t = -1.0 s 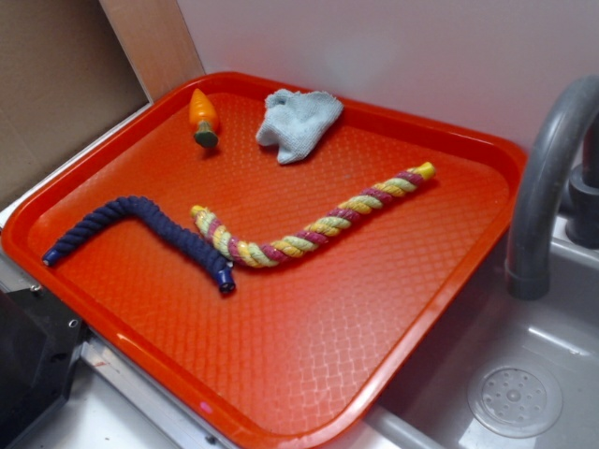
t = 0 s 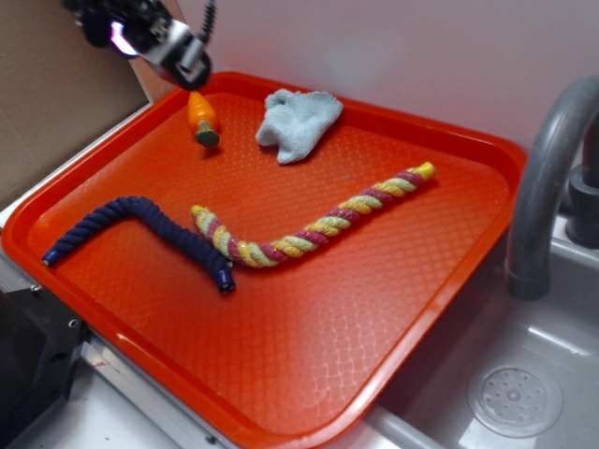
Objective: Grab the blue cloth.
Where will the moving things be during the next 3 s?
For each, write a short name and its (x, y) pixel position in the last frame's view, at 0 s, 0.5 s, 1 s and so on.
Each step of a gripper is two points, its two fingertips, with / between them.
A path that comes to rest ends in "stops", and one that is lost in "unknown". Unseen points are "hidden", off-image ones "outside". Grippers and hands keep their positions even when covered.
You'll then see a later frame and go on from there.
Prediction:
light blue cloth: (299, 123) (299, 123) (299, 123) (299, 123) (280, 113) (233, 89) (185, 64)
black robot gripper: (126, 51)/(192, 84) (111, 51)/(171, 73) (201, 63)/(263, 86) (242, 94)/(305, 119) (253, 104)/(309, 129) (220, 85)/(257, 102) (187, 65)/(206, 75)

